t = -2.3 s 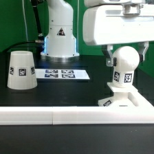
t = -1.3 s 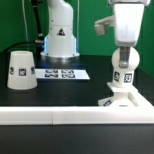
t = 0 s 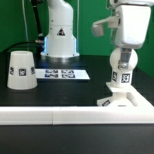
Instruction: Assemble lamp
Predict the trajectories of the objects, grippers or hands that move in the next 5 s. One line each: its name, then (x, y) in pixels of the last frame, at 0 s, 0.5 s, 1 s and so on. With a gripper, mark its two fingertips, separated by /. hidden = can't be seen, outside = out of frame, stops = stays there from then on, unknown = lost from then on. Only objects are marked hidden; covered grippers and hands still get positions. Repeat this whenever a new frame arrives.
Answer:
gripper: (124, 69)/(119, 66) (116, 68)/(124, 67) (113, 68)/(128, 67) (110, 68)/(132, 68) (107, 67)/(133, 68) (107, 66)/(133, 68) (113, 65)/(135, 68) (116, 65)/(133, 68) (118, 64)/(134, 69) (115, 65)/(142, 67) (111, 67)/(143, 66)

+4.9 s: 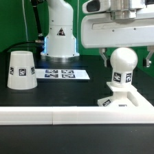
gripper: (111, 67)/(143, 67) (110, 68)/(140, 65) (114, 68)/(135, 64) (118, 68)/(131, 64) (120, 69)/(125, 65) (122, 69)/(123, 66) (116, 69)/(124, 66) (113, 68)/(132, 66) (111, 68)/(136, 67) (108, 68)/(138, 68) (107, 62)/(137, 62)

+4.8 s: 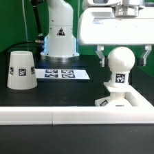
white lamp shade: (22, 71) (22, 71) (22, 71) (22, 71) (22, 71) (22, 71) (22, 71) (22, 70) (22, 69) (22, 69) (40, 59)
gripper: (107, 67)/(138, 67) (100, 51)/(127, 50) (88, 48)/(114, 48) (62, 49)/(87, 49) (39, 49)/(63, 49) (30, 49)/(55, 50) (24, 53)/(48, 53) (21, 59)/(45, 59) (30, 59)/(36, 60) (33, 59)/(34, 59) (50, 52)/(52, 52)

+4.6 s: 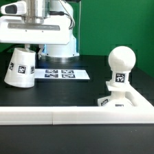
white lamp base: (117, 98) (117, 98) (117, 98) (117, 98) (117, 98) (117, 98) (117, 98) (116, 98) (113, 98) (109, 97) (106, 97)
white lamp shade: (22, 69) (44, 56) (60, 47) (71, 39) (90, 23) (113, 18) (127, 38) (123, 54) (118, 59) (113, 65) (109, 69)
gripper: (33, 59)/(34, 59) (55, 48)/(57, 48) (76, 32)/(78, 32) (76, 33)/(78, 33) (104, 7)/(106, 6) (128, 0)/(130, 0) (144, 21)/(146, 21) (140, 41)/(142, 40) (136, 48)/(138, 48) (117, 44)/(137, 43) (109, 38)/(140, 41)

